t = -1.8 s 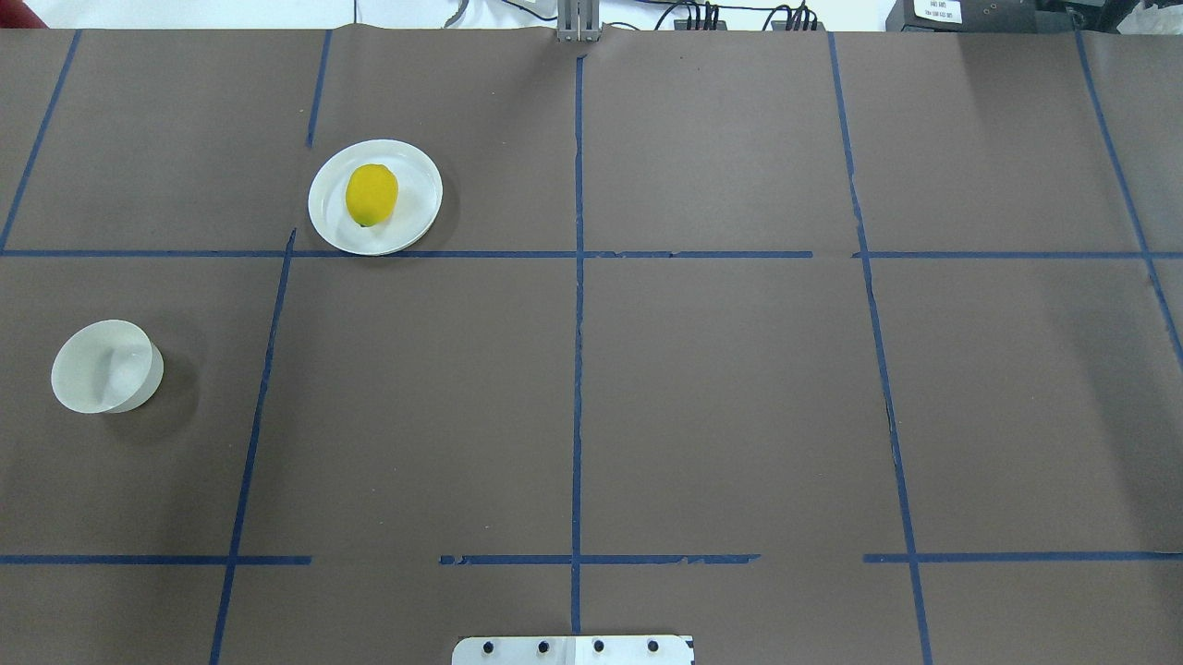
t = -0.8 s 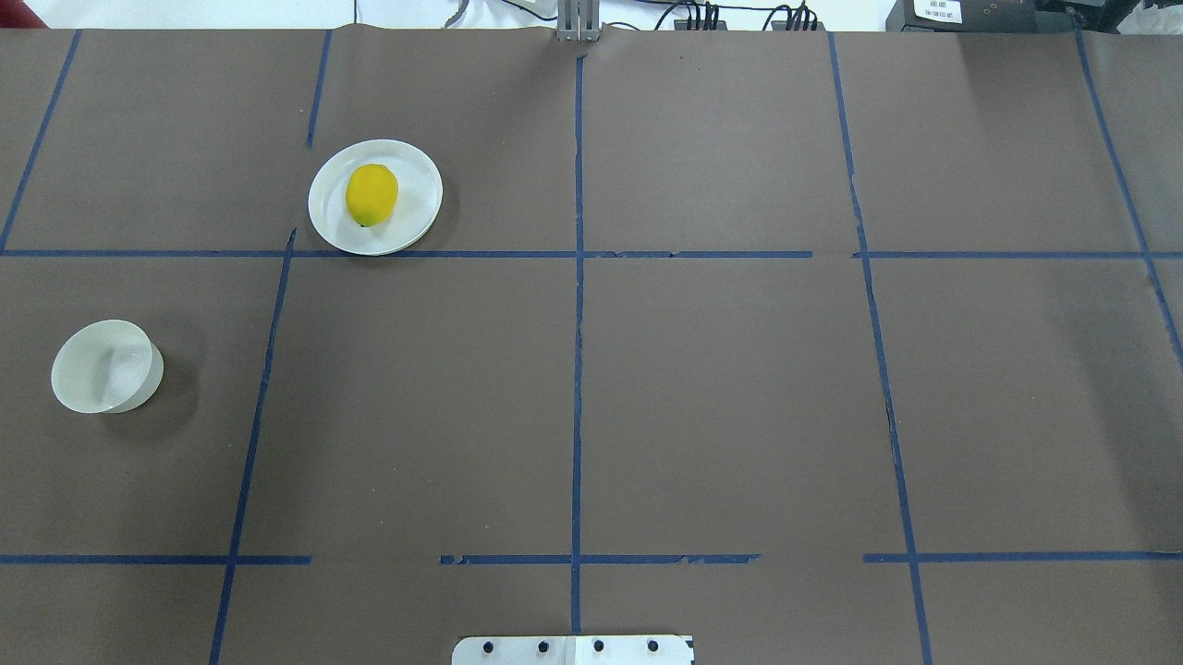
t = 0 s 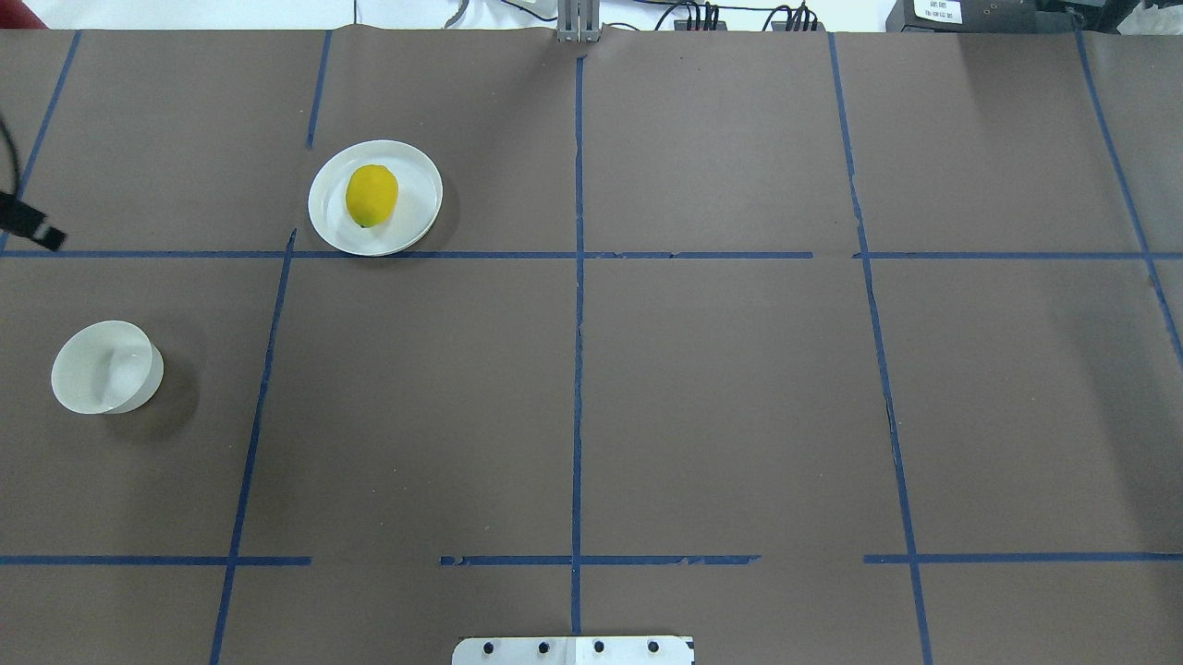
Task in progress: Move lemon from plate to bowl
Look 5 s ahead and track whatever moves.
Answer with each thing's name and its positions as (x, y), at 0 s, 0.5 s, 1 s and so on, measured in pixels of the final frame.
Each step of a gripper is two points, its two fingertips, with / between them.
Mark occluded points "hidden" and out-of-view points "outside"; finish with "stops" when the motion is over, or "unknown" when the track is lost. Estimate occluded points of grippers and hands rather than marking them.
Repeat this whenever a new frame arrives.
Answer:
yellow lemon: (372, 194) (372, 194) (371, 194) (363, 196) (358, 198) (352, 188) (268, 208) (121, 305) (66, 357) (83, 365) (94, 368)
black robot gripper: (65, 235)/(55, 249) (235, 205)/(225, 225) (387, 179)/(376, 203) (397, 178)/(386, 203) (404, 179)/(393, 206) (390, 174)/(379, 204) (308, 196)/(298, 224) (164, 293)/(157, 320) (109, 343)/(104, 371) (117, 347)/(111, 375) (77, 332)/(70, 355)

